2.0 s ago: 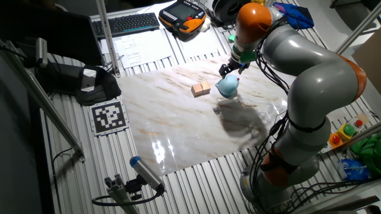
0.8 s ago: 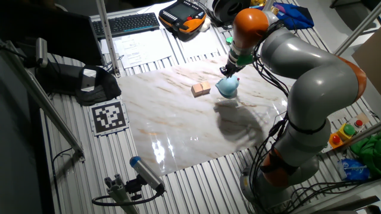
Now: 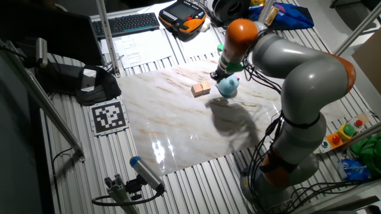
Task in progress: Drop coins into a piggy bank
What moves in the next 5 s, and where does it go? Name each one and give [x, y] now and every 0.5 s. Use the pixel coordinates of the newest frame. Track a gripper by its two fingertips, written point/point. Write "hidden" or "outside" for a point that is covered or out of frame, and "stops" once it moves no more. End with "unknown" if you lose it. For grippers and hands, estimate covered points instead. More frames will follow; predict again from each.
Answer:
gripper: [217, 81]/[217, 81] [213, 84]/[213, 84] [208, 86]/[210, 86] [204, 86]/[208, 85] [202, 87]/[206, 86] stops

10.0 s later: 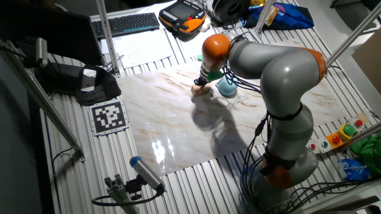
small coin: [201, 86] [204, 84] [213, 78] [217, 77] [220, 77] [222, 77] stops
gripper: [202, 86]/[202, 86] [204, 83]/[204, 83] [213, 78]/[213, 78] [217, 77]/[217, 77] [220, 76]/[220, 76] [221, 76]/[221, 77] stops

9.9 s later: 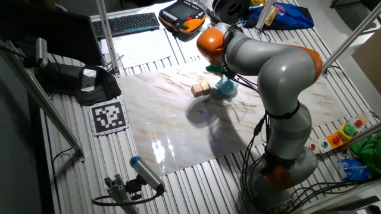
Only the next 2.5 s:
gripper: [222, 77]/[228, 79] [221, 75]/[228, 77] [219, 76]/[220, 76] [214, 77]/[214, 77] [211, 79]/[211, 79] [212, 80]/[212, 80]

